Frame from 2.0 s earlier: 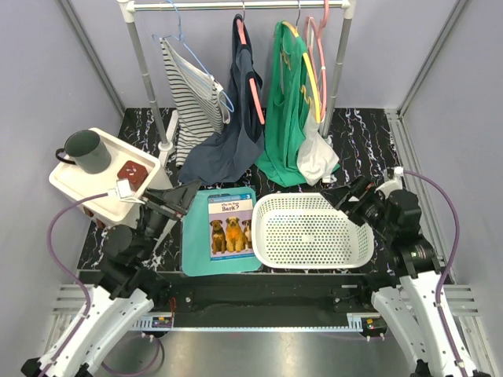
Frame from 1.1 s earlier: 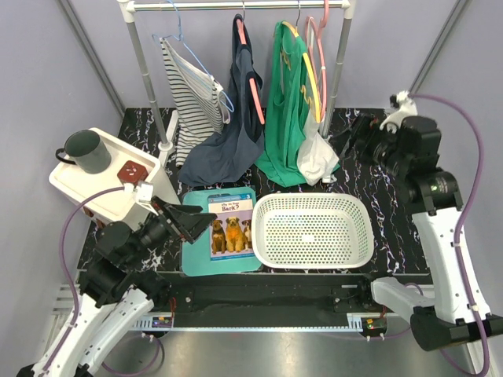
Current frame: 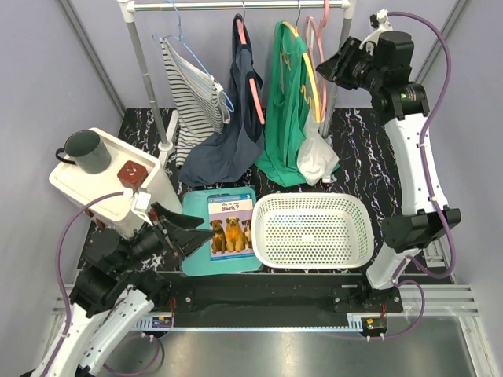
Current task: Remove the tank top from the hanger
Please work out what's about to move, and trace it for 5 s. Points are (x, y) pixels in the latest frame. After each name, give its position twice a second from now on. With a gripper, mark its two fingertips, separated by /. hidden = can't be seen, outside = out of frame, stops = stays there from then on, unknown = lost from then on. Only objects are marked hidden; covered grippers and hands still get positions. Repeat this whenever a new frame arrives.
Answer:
pink plastic hanger: (317, 57) (309, 53) (318, 53) (336, 91) (368, 141) (359, 185) (362, 201) (367, 217) (371, 232) (383, 225) (394, 156)
white tank top: (316, 149) (315, 143) (314, 132) (318, 127) (334, 152) (333, 187) (331, 196) (330, 205) (328, 213) (309, 230) (316, 230)
yellow hanger: (303, 69) (299, 68) (296, 67) (286, 67) (285, 67) (290, 67) stops
robot's left gripper: (203, 219)/(214, 230) (202, 221)/(212, 233) (200, 223)/(209, 235) (203, 211)/(212, 226) (260, 198)/(266, 218) (311, 142)/(332, 165) (310, 145)/(327, 157) (320, 152)/(320, 153) (297, 120)/(297, 120) (304, 137)/(304, 137) (311, 166)/(311, 166)
robot's right gripper: (318, 69)/(326, 72) (308, 71)/(310, 72) (321, 67)/(321, 67) (345, 109)/(345, 109) (380, 173)/(380, 173) (375, 215)/(375, 215) (380, 246)/(380, 246) (381, 258)/(381, 258) (391, 273)/(391, 273) (394, 266)/(394, 266) (393, 194)/(393, 194)

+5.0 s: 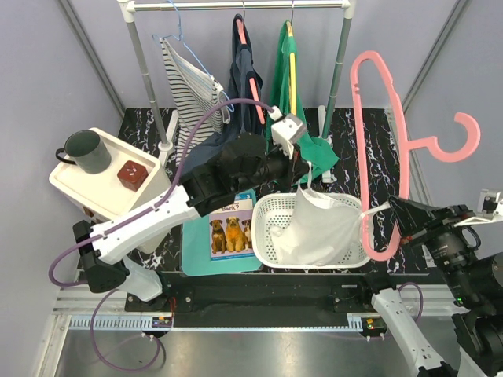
pink plastic hanger: (395, 152) (351, 159) (337, 161) (320, 165) (336, 139) (329, 97) (310, 101) (306, 121) (351, 153) (366, 153) (359, 154)
white tank top: (316, 230) (314, 240) (312, 242) (310, 244) stops
yellow hanger: (292, 67) (292, 67) (288, 67) (279, 66) (285, 67) (293, 67) (295, 67) (291, 67) stops
robot's left gripper: (311, 166)/(311, 166) (305, 171)/(322, 198) (316, 164)/(339, 184) (336, 164)/(355, 175) (362, 162)/(366, 164) (356, 121)/(360, 124) (343, 121)/(347, 123) (349, 129)/(352, 131) (386, 163)/(389, 164) (366, 167)/(381, 181) (211, 180)/(217, 200)
robot's right gripper: (393, 194)/(393, 194) (361, 190)/(361, 190) (350, 192)/(350, 192) (340, 197)/(340, 197) (343, 193)/(343, 193) (335, 208)/(352, 207) (331, 213)/(349, 211) (351, 235)/(370, 211) (352, 221)/(365, 209) (380, 229)/(380, 229) (372, 213)/(372, 213)

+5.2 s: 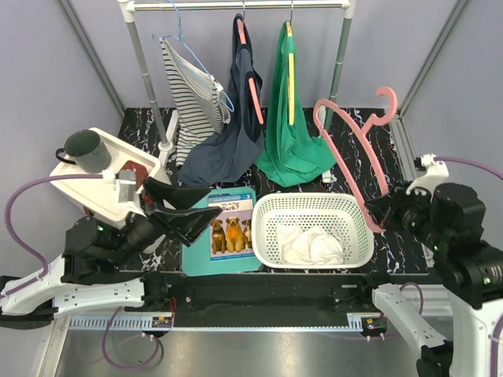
pink plastic hanger: (357, 154) (337, 89) (329, 53) (329, 58) stops
yellow hanger: (291, 67) (289, 67) (288, 67) (290, 67) (291, 67) (289, 67) (285, 67) (283, 66) (299, 67) (312, 104) (332, 119)
green tank top: (291, 126) (291, 126) (291, 126) (291, 126) (291, 126) (291, 126) (290, 126) (290, 125) (293, 120) (297, 130) (311, 136)
robot's left gripper: (210, 189)/(221, 206) (218, 205)/(229, 221) (211, 211)/(220, 226) (213, 212)/(223, 227) (216, 212)/(227, 226) (220, 213)/(232, 226) (217, 215)/(228, 227) (217, 218)/(227, 230) (221, 219)/(233, 232) (231, 210)/(246, 224) (239, 104)/(265, 112)
robot's right gripper: (369, 202)/(369, 202) (349, 132)/(349, 132) (336, 93)/(336, 93) (329, 103)/(337, 104) (327, 119)/(358, 123) (270, 100)/(303, 94) (281, 104)/(289, 102) (285, 96)/(287, 96) (300, 93)/(303, 93) (325, 144)/(327, 144) (353, 171)/(355, 170)

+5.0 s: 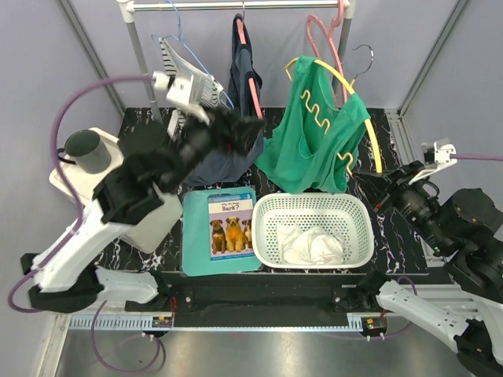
yellow hanger: (333, 118) (324, 130) (328, 137) (343, 160) (354, 145) (337, 106) (305, 94) (286, 98) (288, 102) (287, 88) (285, 59)
green tank top: (311, 135) (307, 141) (307, 144) (316, 152) (322, 151) (314, 145) (301, 147) (292, 154) (293, 158) (296, 164) (297, 175)
robot's left gripper: (239, 112)/(264, 120) (269, 94)/(286, 101) (275, 86)/(286, 90) (276, 79)/(276, 79) (279, 80)/(279, 80) (264, 75)/(288, 81) (249, 66)/(273, 76) (280, 75)/(299, 72) (286, 70)/(297, 67) (309, 64)/(311, 64) (311, 61)/(313, 61)
robot's right gripper: (355, 170)/(356, 170) (344, 175)/(346, 174) (346, 182)/(347, 182) (368, 211)/(369, 211) (385, 219)/(386, 217) (335, 150)/(337, 149) (323, 143)/(324, 143) (311, 156)/(313, 155) (312, 167)/(314, 166) (311, 168)/(316, 165) (314, 173)/(339, 171)

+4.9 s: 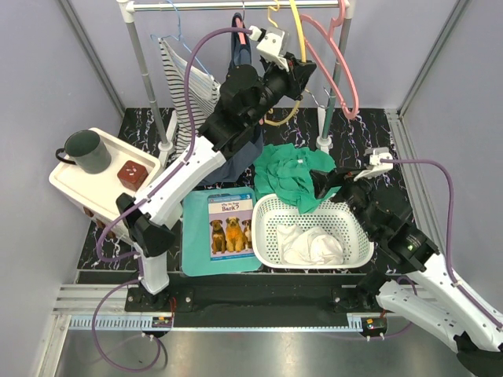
yellow hanger: (286, 55) (282, 74) (291, 119) (305, 140) (336, 152) (306, 115) (288, 67) (289, 62) (306, 64) (295, 64) (298, 61)
robot's left gripper: (310, 61)/(312, 62) (301, 59)/(302, 59) (301, 91)/(302, 90) (319, 110)/(321, 108) (298, 149)/(308, 154) (219, 196)/(220, 214) (211, 223)/(213, 240) (204, 230)/(206, 248) (194, 233)/(196, 252) (198, 233)/(202, 249) (203, 229)/(210, 242)
robot's right gripper: (312, 170)/(338, 167) (303, 188)/(325, 177) (310, 189)/(327, 174) (325, 194)/(326, 193) (354, 199)/(354, 199) (308, 138)/(308, 138) (287, 73)/(288, 73) (291, 73)/(291, 73) (289, 80)/(307, 89) (319, 151)/(343, 157) (299, 178)/(322, 182)

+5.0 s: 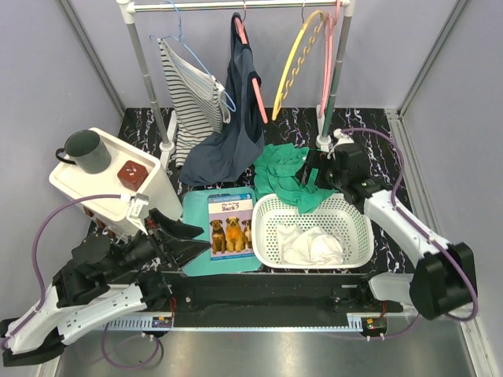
pink plastic hanger: (329, 57) (323, 58) (318, 58) (321, 58) (324, 58) stops
white tank top: (309, 246) (309, 246) (309, 246) (309, 246) (309, 246) (313, 256) (313, 257) hidden hidden hidden hidden
green tank top: (297, 175) (295, 176) (294, 174) (305, 174) (335, 183) (375, 188) (346, 205) (314, 241) (312, 239) (312, 232) (312, 231)
white perforated basket: (313, 231) (313, 231) (313, 231) (313, 231) (313, 231) (317, 242) (317, 243) (317, 243) (316, 238) (316, 231) (316, 230)
robot's left gripper: (203, 229)/(211, 242) (207, 230)/(216, 241) (209, 232)/(217, 242) (207, 232)/(215, 242) (207, 231)/(216, 241) (209, 229)/(219, 240) (207, 229)/(217, 241) (207, 229)/(216, 241) (209, 230)/(219, 241) (211, 230)/(221, 241) (214, 227)/(226, 238)
robot's right gripper: (298, 176)/(321, 180) (283, 175)/(304, 178) (287, 180)/(303, 182) (318, 169)/(318, 169) (353, 167)/(353, 167) (392, 160)/(392, 160) (369, 145)/(369, 145) (318, 230)/(318, 230) (313, 221)/(315, 222) (307, 207)/(328, 216) (323, 184)/(345, 190)

